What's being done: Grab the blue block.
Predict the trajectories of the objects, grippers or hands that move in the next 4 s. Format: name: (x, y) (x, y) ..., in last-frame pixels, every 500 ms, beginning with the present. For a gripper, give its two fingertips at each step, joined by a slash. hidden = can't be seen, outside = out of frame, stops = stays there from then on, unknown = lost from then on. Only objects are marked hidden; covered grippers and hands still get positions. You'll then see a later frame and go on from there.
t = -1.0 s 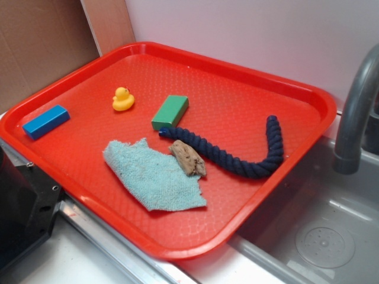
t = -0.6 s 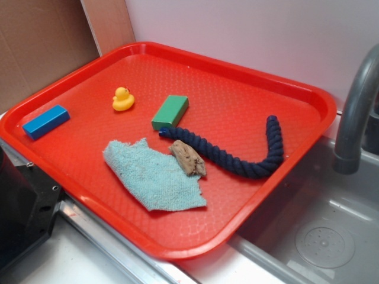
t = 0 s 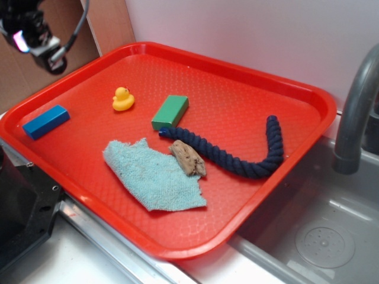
blue block: (46, 122) (45, 121) (38, 121) (32, 128) (29, 128) (29, 128) (29, 128) (27, 124) (24, 121)
robot's right gripper: (29, 47)/(56, 63) (33, 91)/(56, 105) (52, 113)/(72, 131) (44, 114)/(65, 132) (61, 81)/(70, 101) (33, 98)/(33, 122) (44, 116)/(45, 141) (52, 125)/(53, 140) (59, 96)/(65, 110)

